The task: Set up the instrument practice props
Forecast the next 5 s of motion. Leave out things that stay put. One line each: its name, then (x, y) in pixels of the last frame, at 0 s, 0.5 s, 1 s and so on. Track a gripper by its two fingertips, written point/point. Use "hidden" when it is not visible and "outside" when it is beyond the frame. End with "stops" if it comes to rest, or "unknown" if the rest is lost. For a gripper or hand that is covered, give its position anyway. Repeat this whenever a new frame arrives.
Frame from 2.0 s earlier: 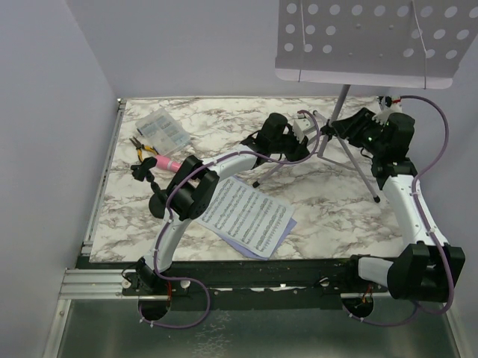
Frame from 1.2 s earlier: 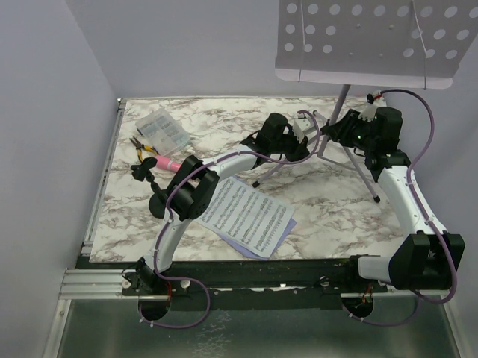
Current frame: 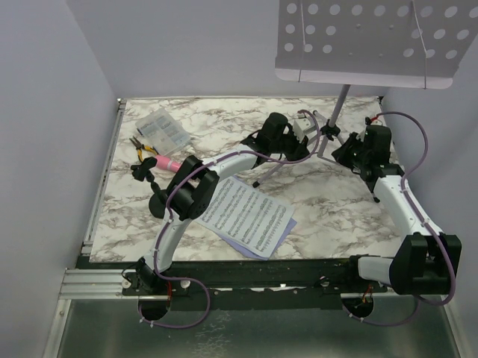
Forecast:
robot's left gripper: (307, 153)/(308, 155) (307, 153)/(308, 155) (306, 151)/(307, 153) (306, 151)/(307, 153) (306, 151)/(307, 153) (307, 153)/(308, 155) (303, 151)/(309, 159) (288, 156)/(303, 166) (278, 152)/(296, 159) (249, 196)/(267, 196) (240, 218)/(257, 213)
robot's right gripper: (334, 153)/(335, 154) (318, 135)/(332, 137) (320, 134)/(333, 135) (324, 133)/(335, 134) (326, 135)/(328, 136) (325, 136)/(326, 142) (332, 150)/(344, 159) (332, 158)/(347, 163) (318, 177)/(331, 182) (291, 204)/(301, 210) (288, 202)/(299, 209)

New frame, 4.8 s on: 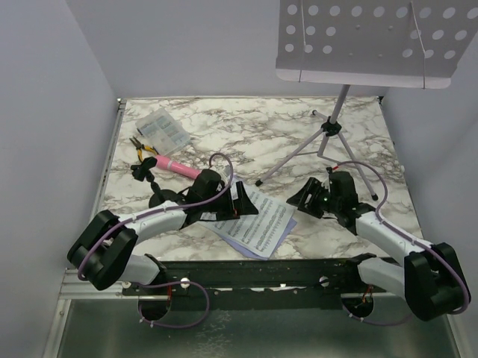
white sheet music page: (245, 216) (246, 216) (243, 214) (243, 213) (278, 177) (283, 183) (286, 181) (288, 178) (288, 178) (286, 175) (278, 170)
robot's left gripper: (241, 216)/(258, 212) (240, 219)/(256, 213) (239, 220)/(256, 214) (241, 215)/(257, 209) (241, 202)/(254, 194) (251, 208)/(261, 191) (267, 214)/(274, 196) (273, 204)/(275, 189) (273, 188)/(273, 187) (266, 177)/(266, 177) (258, 181)/(258, 181)
robot's right gripper: (288, 200)/(298, 207) (286, 202)/(295, 207) (281, 200)/(283, 202) (282, 199)/(282, 199) (310, 176)/(310, 176) (319, 187)/(319, 187) (322, 182)/(322, 182) (323, 176)/(323, 176) (326, 177)/(326, 177) (323, 181)/(331, 186) (291, 194)/(298, 190)

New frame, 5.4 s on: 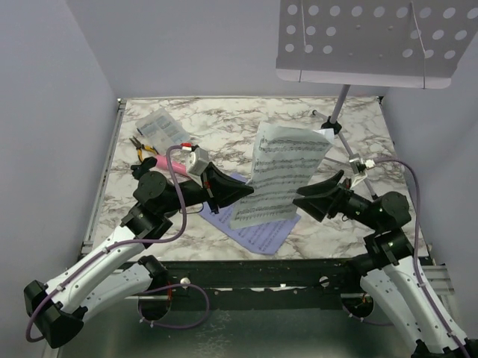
white sheet music page: (280, 175) (286, 171) (285, 165) (289, 157) (296, 160) (288, 144) (329, 71) (372, 37) (365, 31) (359, 30) (354, 30)
robot's left gripper: (254, 188)/(254, 188) (253, 184)/(253, 184) (256, 175)/(256, 175) (257, 168)/(259, 174) (257, 167)/(262, 171) (261, 142)/(265, 148) (272, 96)/(278, 103) (270, 59)/(280, 62) (295, 54)/(305, 54) (299, 46)/(308, 44) (304, 38)/(308, 37)
robot's right gripper: (294, 198)/(299, 189) (318, 182)/(325, 177) (304, 178)/(304, 177) (307, 169)/(307, 169) (313, 171)/(313, 171) (309, 153)/(309, 153) (353, 77)/(353, 77) (389, 43)/(389, 43) (384, 31)/(384, 31) (384, 29)/(384, 29) (376, 31)/(376, 31)

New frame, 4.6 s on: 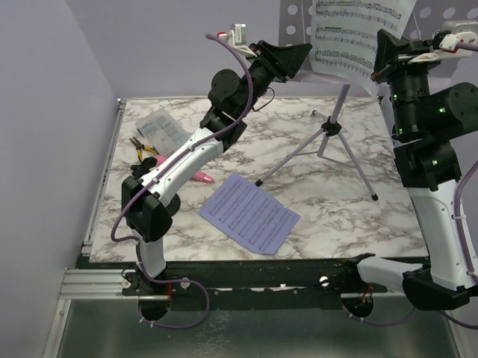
white sheet music page: (358, 30) (353, 31) (350, 31) (350, 31) (340, 31) (333, 31) stops
robot's left gripper: (301, 44)/(308, 43) (304, 37)/(308, 37) (308, 36)/(308, 36) (310, 39)/(310, 39) (311, 41)/(311, 41) (310, 41)/(310, 41) (311, 42)/(311, 42) (310, 42)/(312, 43) (305, 48)/(313, 53) (282, 67)/(296, 73) (248, 124)/(267, 139)
robot's right gripper: (383, 28)/(383, 28) (375, 32)/(375, 32) (373, 34)/(373, 34) (376, 31)/(376, 31) (363, 30)/(363, 30) (356, 28)/(356, 28) (354, 27)/(354, 27) (353, 29)/(353, 29) (352, 29)/(355, 29) (346, 44)/(373, 42) (308, 152)/(330, 148)

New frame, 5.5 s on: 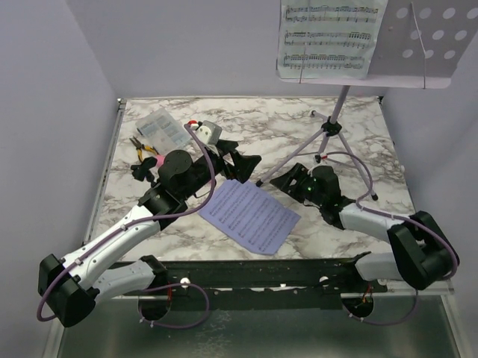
perforated tripod music stand: (367, 54) (367, 54) (361, 51) (357, 49) stops
white sheet music page: (330, 30) (330, 30) (318, 26) (314, 24) stops
robot's left gripper: (239, 143)/(261, 157) (240, 144)/(262, 157) (238, 142)/(260, 155) (237, 141)/(259, 154) (240, 144)/(262, 157) (250, 176)/(270, 175) (240, 205)/(258, 194) (240, 209)/(255, 195) (242, 208)/(257, 193) (246, 208)/(260, 193) (247, 208)/(261, 194)
robot's right gripper: (272, 180)/(283, 188) (274, 164)/(279, 168) (267, 153)/(269, 154) (262, 150)/(273, 155) (261, 185)/(280, 187) (273, 204)/(292, 207) (273, 204)/(289, 207) (273, 196)/(287, 198) (272, 198)/(288, 198) (267, 200)/(279, 200) (267, 213)/(276, 214)

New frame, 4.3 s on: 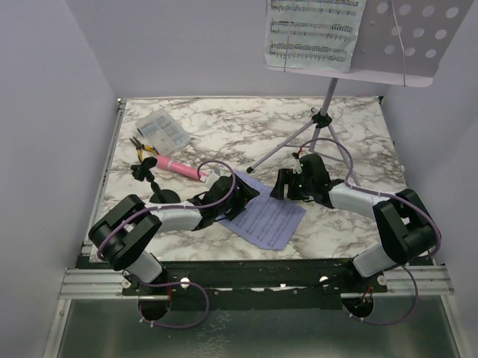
purple sheet music page: (257, 211) (256, 215) (255, 218) (261, 209) (282, 173) (295, 167) (302, 166) (290, 158) (276, 160) (283, 153) (273, 166)
robot's left gripper: (245, 208)/(259, 193) (247, 208)/(260, 194) (247, 208)/(261, 194) (249, 201)/(265, 189) (252, 163)/(264, 162) (262, 157)/(267, 167) (275, 172)/(274, 173) (267, 163)/(267, 163) (262, 161)/(262, 161) (276, 150)/(276, 150) (264, 180)/(264, 180)
robot's right gripper: (271, 195)/(287, 195) (268, 213)/(277, 214) (268, 210)/(273, 211) (274, 206)/(274, 206) (295, 178)/(295, 178) (322, 176)/(322, 176) (323, 177)/(323, 177) (316, 175)/(324, 173) (323, 167)/(342, 175) (366, 102)/(393, 106) (288, 164)/(303, 161)

